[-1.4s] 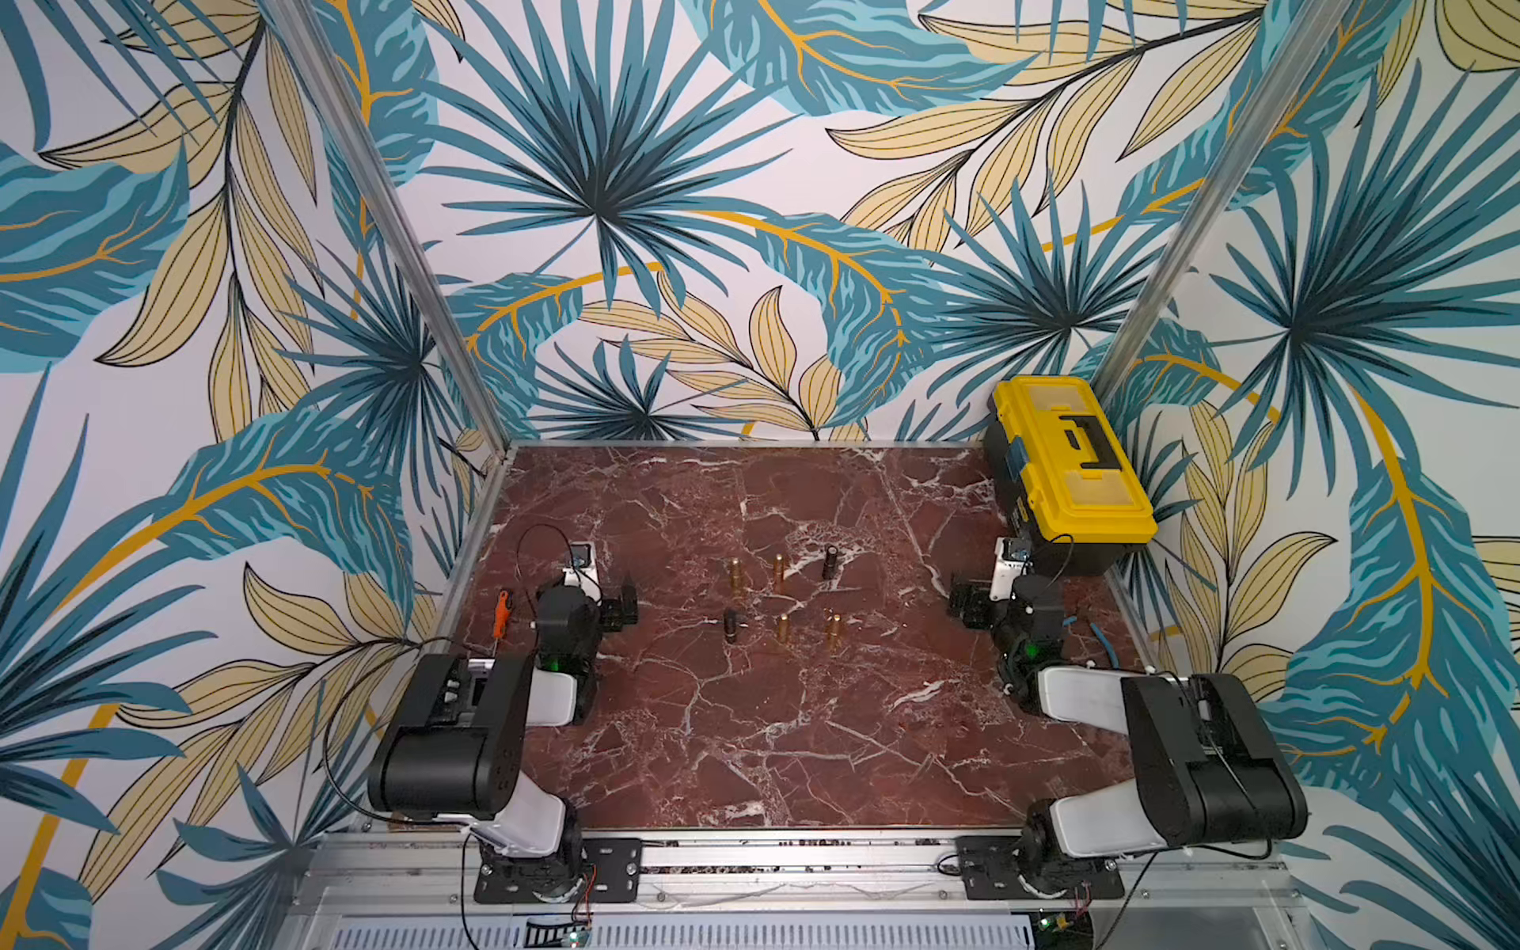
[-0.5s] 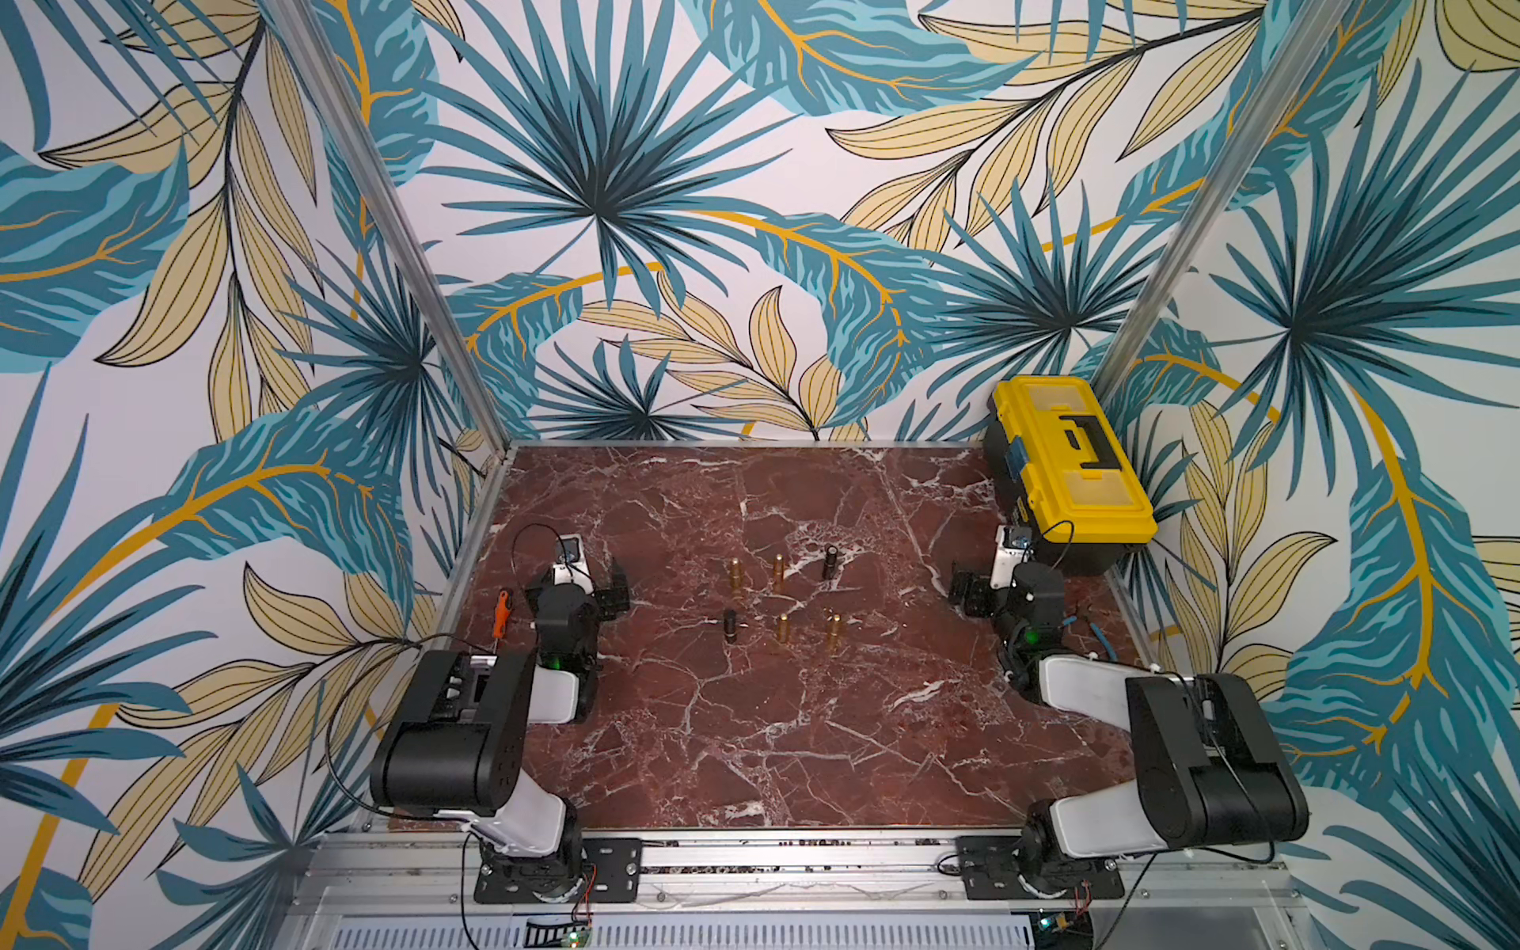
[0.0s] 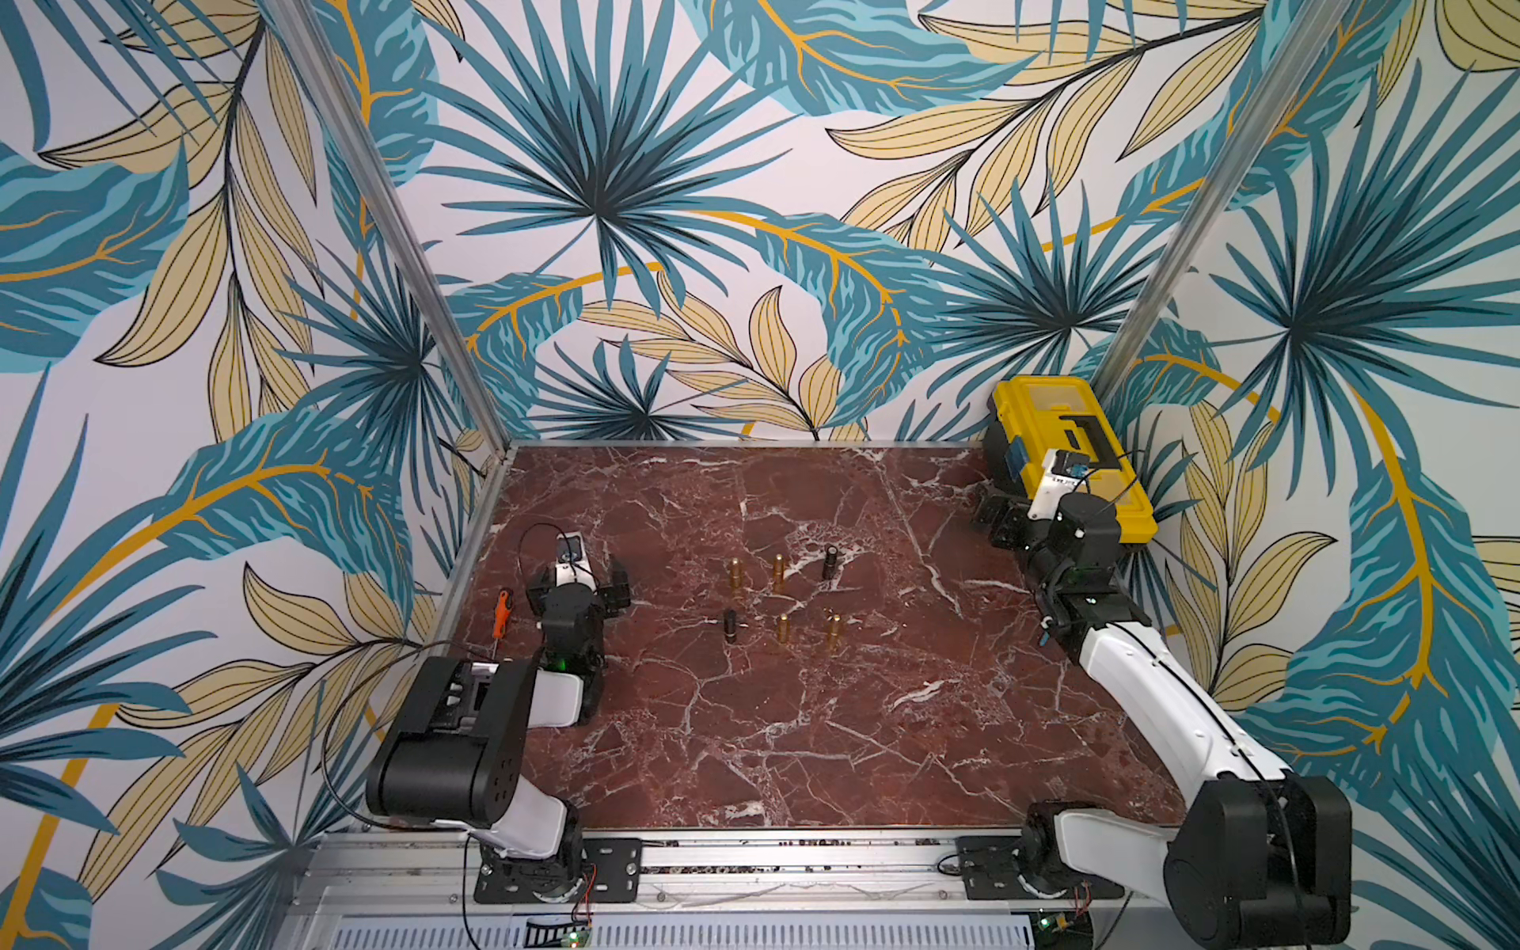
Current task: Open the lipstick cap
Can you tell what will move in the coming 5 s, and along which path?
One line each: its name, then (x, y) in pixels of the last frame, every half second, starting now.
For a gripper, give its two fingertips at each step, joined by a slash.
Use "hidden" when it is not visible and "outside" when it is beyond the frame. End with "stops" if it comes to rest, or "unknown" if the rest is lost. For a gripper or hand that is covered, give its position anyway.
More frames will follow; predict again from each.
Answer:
gold lipstick body: (736, 579) (736, 579) (736, 579) (736, 579) (736, 579) (736, 579) (736, 579) (736, 579) (738, 579) (734, 570) (758, 556)
gold lipstick cap: (736, 572) (736, 572) (736, 572) (736, 572) (736, 572) (736, 572) (736, 572) (736, 572) (738, 572) (736, 565) (767, 563)
robot's left gripper: (550, 567)/(609, 558) (559, 500)/(624, 493) (615, 480)/(673, 480) (658, 504)/(703, 499) (698, 521)/(729, 519) (725, 551)/(760, 550) (727, 563)/(752, 563) (730, 564)/(747, 564) (735, 565)/(744, 565) (733, 556)/(742, 556) (751, 550)/(761, 549)
robot's right gripper: (980, 485)/(1039, 495) (962, 480)/(1015, 488) (936, 484)/(986, 488) (913, 492)/(961, 492) (893, 519)/(940, 516) (889, 523)/(934, 519) (890, 529)/(931, 525) (889, 531)/(927, 528) (888, 532)/(925, 529) (867, 541)/(903, 532) (800, 566)/(828, 537)

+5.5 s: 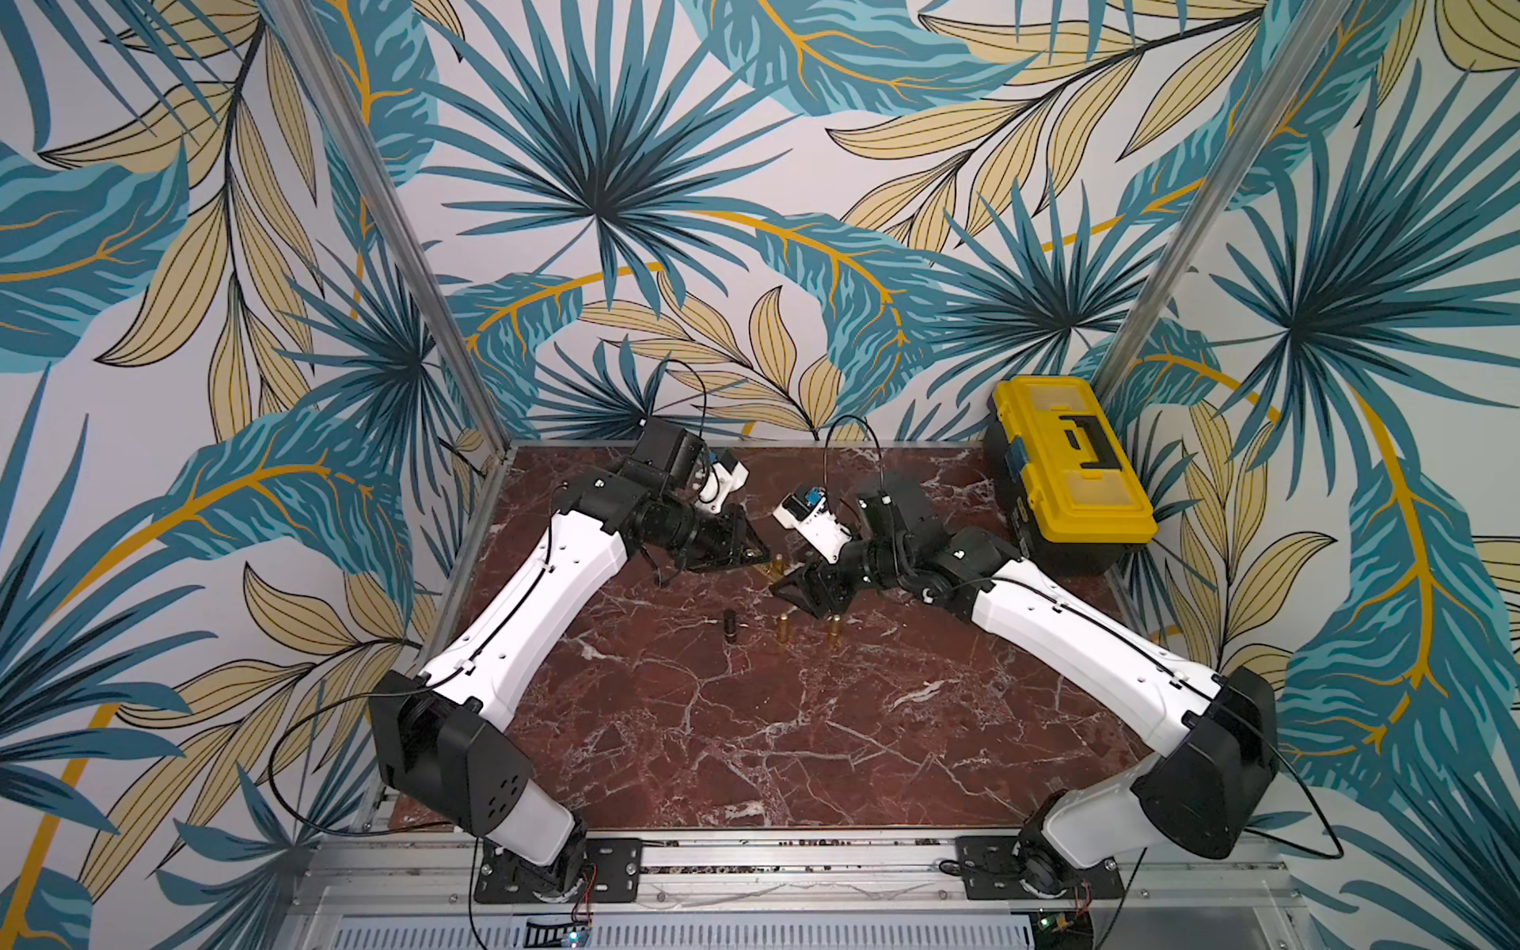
gold lipstick body: (762, 560) (760, 560) (757, 558) (754, 556) (743, 542) (730, 522) (699, 533) (673, 550) (674, 565) stops
robot's left gripper: (760, 559)/(768, 557) (763, 561)/(771, 559) (763, 560)/(771, 558) (759, 555)/(768, 553) (750, 540)/(758, 537) (738, 527)/(746, 524) (694, 506)/(702, 504) (677, 552)/(686, 551) (673, 563)/(682, 562) (670, 572)/(680, 570) (659, 583)/(685, 578)
robot's right gripper: (773, 590)/(795, 558) (768, 585)/(782, 562) (769, 587)/(777, 573) (769, 588)/(773, 580) (763, 574)/(768, 566) (772, 577)/(777, 569) (793, 584)/(798, 576) stops

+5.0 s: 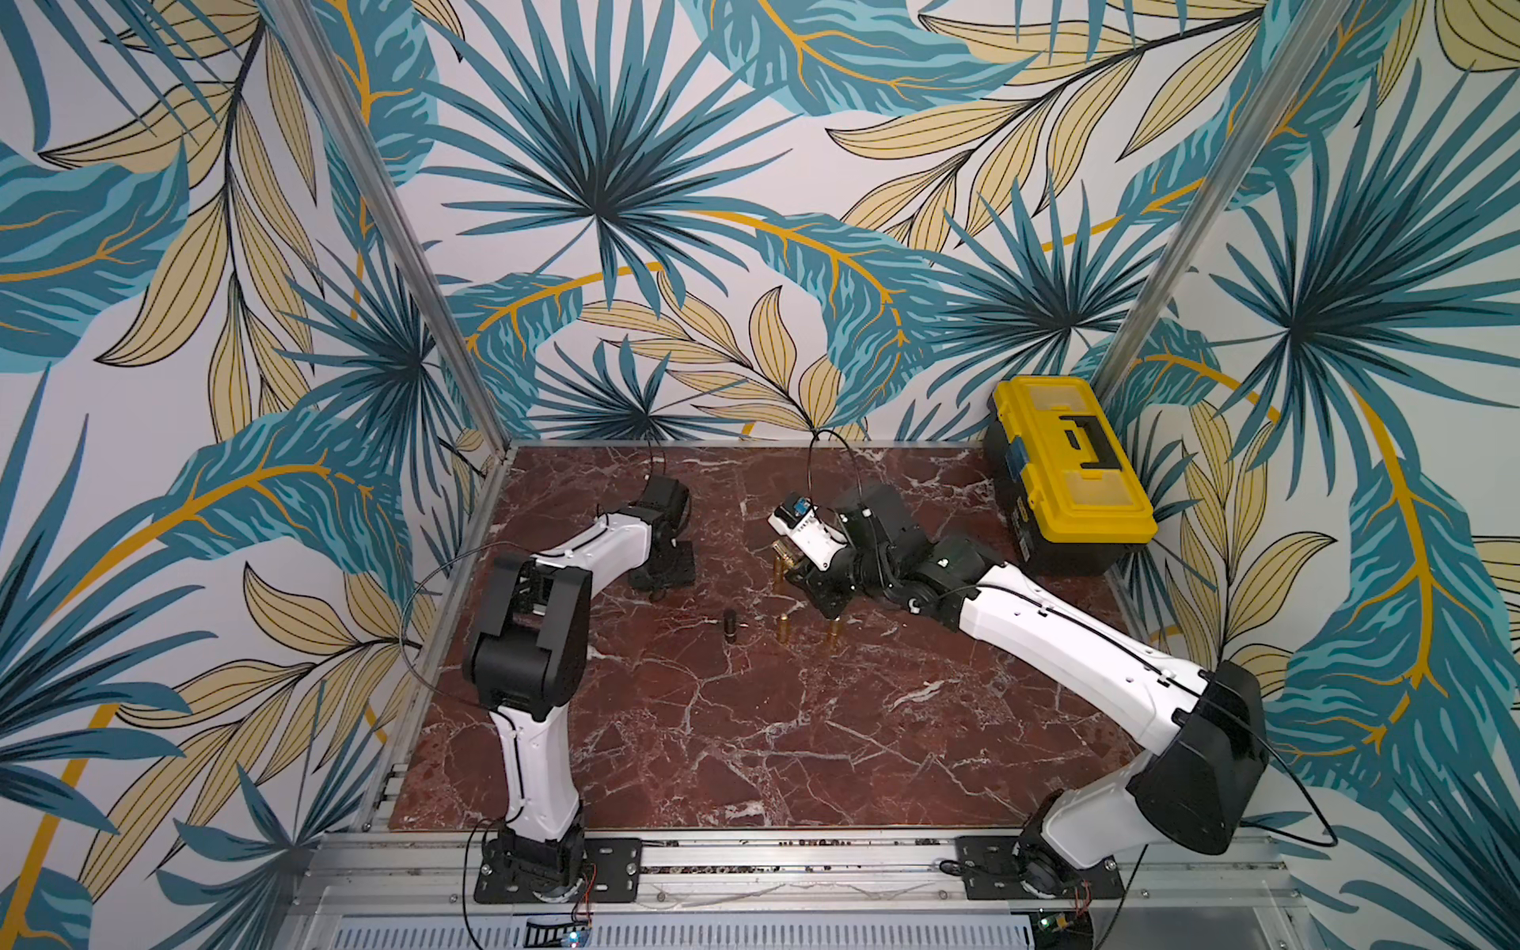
gold lipstick cap: (784, 556) (781, 556) (779, 559) (776, 560) (775, 560) (773, 560) (762, 553) (732, 520) (720, 544) (721, 557) (723, 567)
robot's left gripper: (659, 583)/(685, 578) (700, 561)/(729, 550) (748, 555)/(775, 546) (760, 557)/(777, 552) (766, 559)/(776, 555) (769, 558)/(776, 556) (747, 539)/(754, 537) (722, 506)/(730, 506) (708, 538)/(716, 539) (712, 553)/(719, 553) (717, 556)/(726, 556)

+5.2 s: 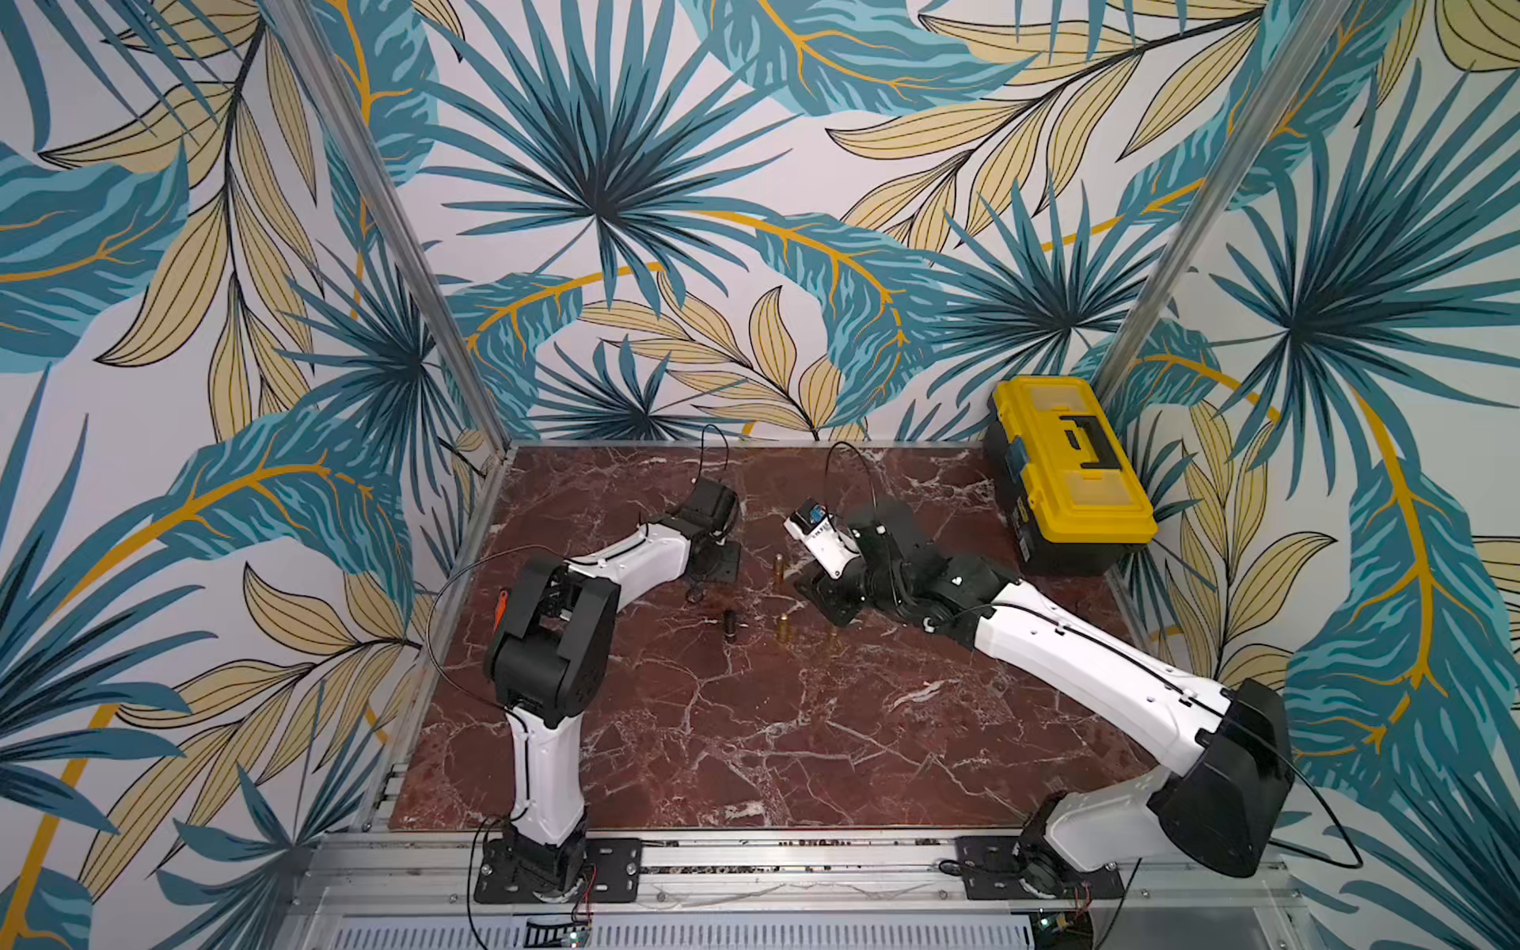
robot's left gripper: (713, 567)/(725, 568) (714, 570)/(724, 571) (712, 568)/(721, 569) (716, 564)/(726, 566) (719, 567)/(730, 569) (719, 561)/(731, 563) (715, 566)/(731, 568) (713, 564)/(738, 566) (741, 499)/(770, 501) (766, 524)/(797, 528) (764, 520)/(794, 521)
robot's right gripper: (796, 585)/(815, 566) (796, 585)/(814, 566) (796, 587)/(814, 567) (796, 588)/(814, 568) (795, 589)/(813, 570) (794, 593)/(811, 573) (794, 593)/(812, 573) (797, 594)/(814, 574) (819, 574)/(838, 555) (834, 567)/(855, 551) (834, 570)/(855, 554)

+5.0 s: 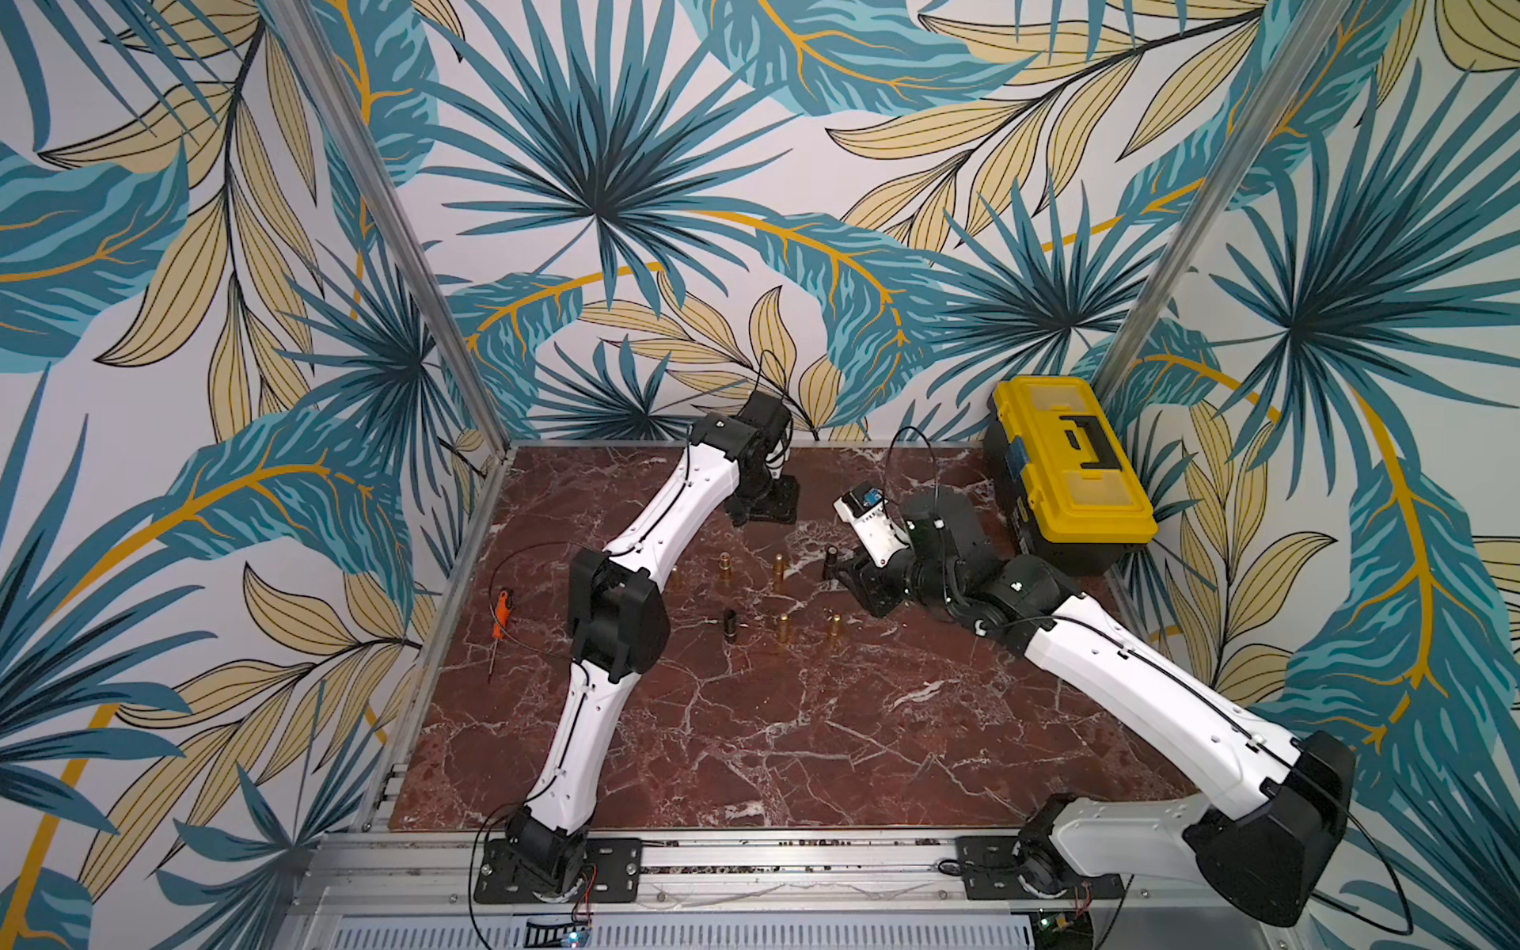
gold lipstick body: (779, 572) (779, 572) (779, 572) (779, 572) (779, 568) (780, 561) (783, 541) (787, 524) stops
gold lipstick cap: (779, 565) (779, 565) (779, 565) (779, 565) (779, 563) (780, 558) (786, 541) (795, 527) stops
robot's left gripper: (764, 520)/(794, 521) (765, 548)/(793, 551) (771, 558)/(791, 561) (775, 568)/(788, 570) (771, 566)/(787, 570) (776, 568)/(785, 570) (780, 538)/(790, 540) (796, 542)/(805, 542) stops
robot's right gripper: (834, 570)/(855, 554) (835, 573)/(855, 556) (835, 575)/(854, 560) (835, 576)/(854, 560) (835, 576)/(853, 561) (835, 578)/(853, 562) (833, 580)/(851, 564) (815, 566)/(834, 545) (810, 564)/(827, 544) (808, 566)/(819, 552) (807, 566)/(814, 557)

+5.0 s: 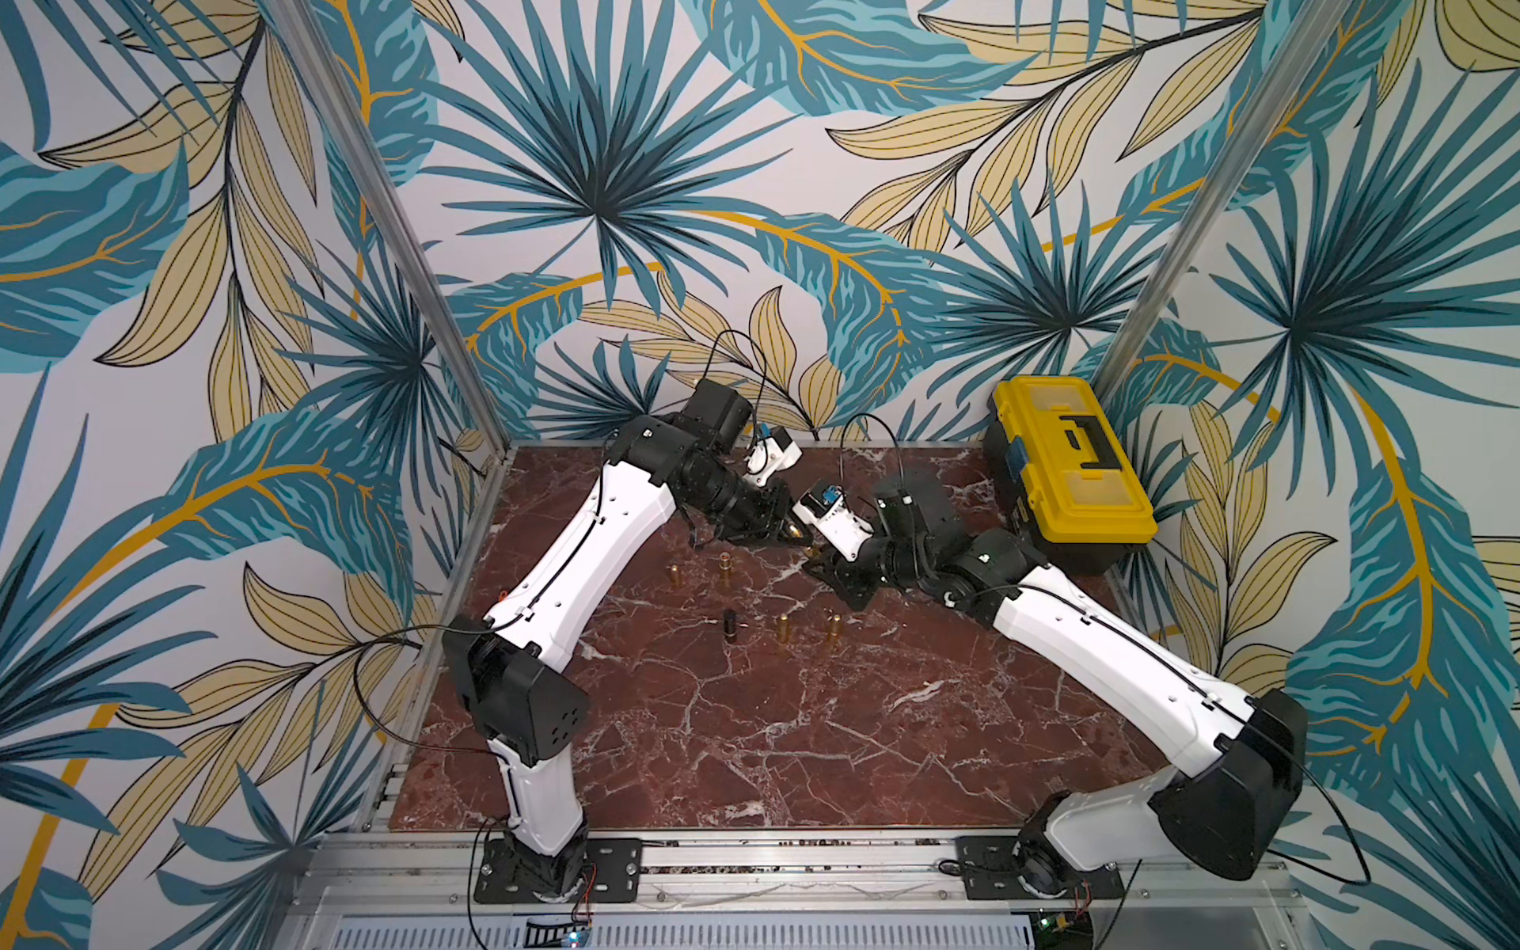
gold lipstick body: (789, 530) (777, 515) (773, 516) (769, 517) (763, 522) (756, 529) (750, 536) stops
gold lipstick cap: (800, 537) (803, 537) (816, 540) (828, 543) (835, 545) (838, 547) (841, 549) (841, 549) (841, 552) (832, 553) (822, 553)
robot's left gripper: (798, 541)/(807, 540) (785, 526)/(793, 523) (758, 493)/(766, 491) (764, 505)/(773, 506) (764, 531)/(773, 532) (755, 531)/(763, 533) (749, 537)/(757, 539) (747, 546)/(756, 547) (741, 545)/(763, 548) (744, 509)/(770, 510) (766, 542)/(793, 538)
robot's right gripper: (807, 566)/(814, 557) (796, 552)/(803, 543) (812, 574)/(819, 566) (824, 574)/(832, 565) (842, 566)/(850, 557) (844, 570)/(851, 561) (842, 571)/(850, 563) (842, 574)/(850, 566) (842, 579)/(850, 571) (832, 577)/(840, 569) (814, 580)/(821, 573)

